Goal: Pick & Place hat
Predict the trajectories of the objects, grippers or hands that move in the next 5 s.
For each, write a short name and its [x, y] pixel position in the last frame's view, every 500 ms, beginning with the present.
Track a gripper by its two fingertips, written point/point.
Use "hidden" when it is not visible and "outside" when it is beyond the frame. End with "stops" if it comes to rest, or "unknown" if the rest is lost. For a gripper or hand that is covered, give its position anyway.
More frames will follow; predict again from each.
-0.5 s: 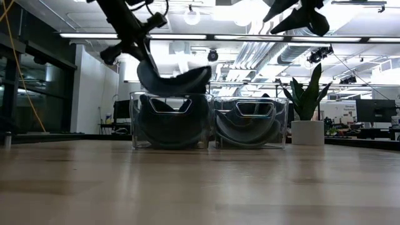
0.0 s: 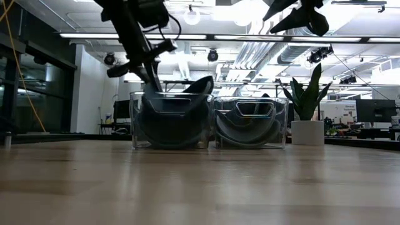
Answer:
dark blue cap: [176, 100] [175, 102] [175, 104] [174, 104] [174, 104] [174, 104] [171, 106] [168, 108] stops
clear plastic bin: [171, 121] [171, 121] [171, 121] [171, 121] [171, 121] [171, 121] [167, 121] [163, 121] stops
stack of dark caps: [173, 126] [173, 126] [173, 126] [173, 126] [173, 126] [173, 126] [169, 126] [165, 126] stops
robot's left gripper: [156, 91]/[157, 91] [154, 102]/[157, 101] [141, 99]/[153, 96] [144, 83]/[153, 81] [143, 71]/[147, 70] [134, 70]/[138, 67] [129, 50]/[131, 44] [120, 49]/[122, 43] [121, 49]/[122, 43] [120, 51]/[122, 45] [121, 46]/[122, 40]
robot's right gripper: [263, 21]/[270, 32] [264, 22]/[271, 33] [266, 25]/[272, 35] [264, 30]/[268, 38] [226, 55]/[227, 55] [210, 62]/[210, 62] [196, 91]/[196, 91] [190, 118]/[190, 118] [188, 94]/[188, 94] [197, 48]/[197, 49] [230, 45]/[230, 45]

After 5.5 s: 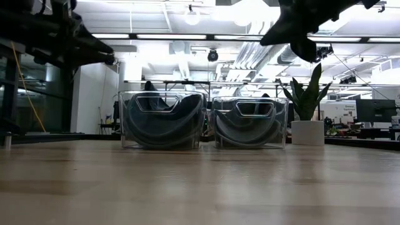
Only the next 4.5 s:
robot's left gripper: [113, 58]/[113, 51] [105, 57]/[104, 50] [102, 55]/[99, 48] [101, 56]/[98, 50] stops
robot's right gripper: [260, 44]/[260, 44] [258, 16]/[258, 16] [260, 13]/[260, 13] [275, 26]/[275, 26] [296, 32]/[296, 32] [314, 43]/[314, 43] [325, 60]/[325, 60] [316, 60]/[316, 60] [306, 78]/[306, 78] [306, 77]/[306, 77]

